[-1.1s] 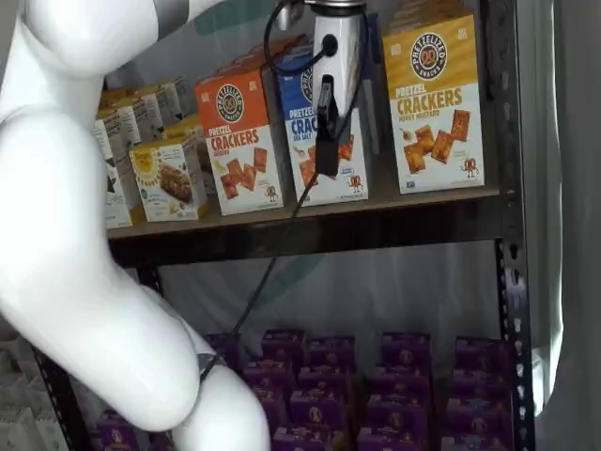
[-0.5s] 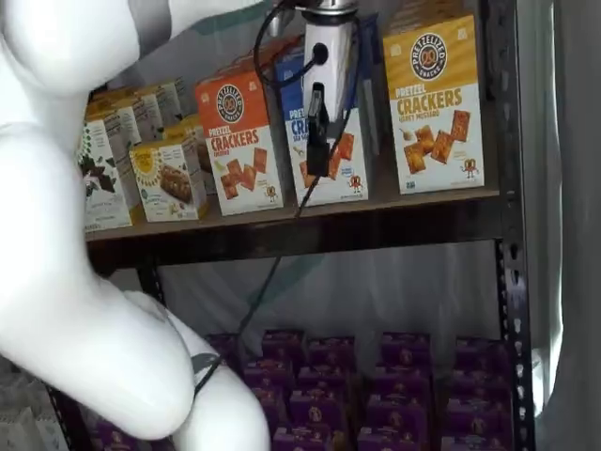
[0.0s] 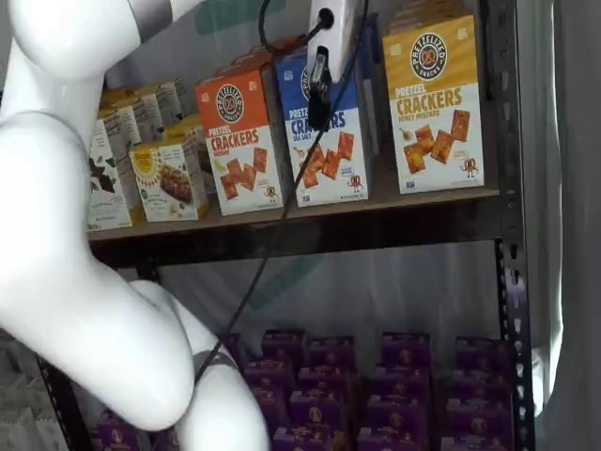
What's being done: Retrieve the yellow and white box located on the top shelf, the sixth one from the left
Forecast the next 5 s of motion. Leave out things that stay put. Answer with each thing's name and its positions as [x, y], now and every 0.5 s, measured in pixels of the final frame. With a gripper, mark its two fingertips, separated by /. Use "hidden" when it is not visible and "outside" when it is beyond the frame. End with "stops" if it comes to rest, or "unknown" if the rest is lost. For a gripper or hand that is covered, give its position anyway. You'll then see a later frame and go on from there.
gripper: [319, 122]/[335, 80] [333, 97]/[346, 59] [346, 73]/[358, 39] [357, 54]/[367, 20] [382, 41]/[389, 6] [400, 45]/[404, 11] [405, 53]/[408, 24] [407, 59]/[410, 36] [408, 67]/[411, 43] [409, 68]/[411, 47] [408, 67]/[410, 48]

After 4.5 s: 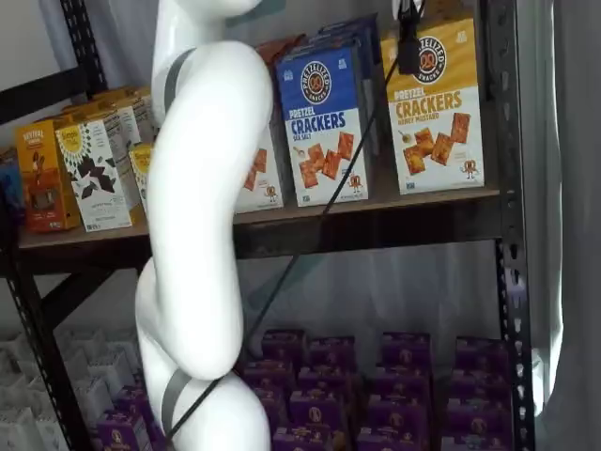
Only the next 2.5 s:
yellow and white pretzel crackers box: [434, 108] [432, 107] [431, 107] [427, 109] [415, 122] [406, 133]
gripper: [409, 68]/[411, 47] [408, 67]/[410, 48] [406, 66]/[408, 50] [401, 63]/[404, 47] [387, 71]/[391, 54] [377, 95]/[381, 77]

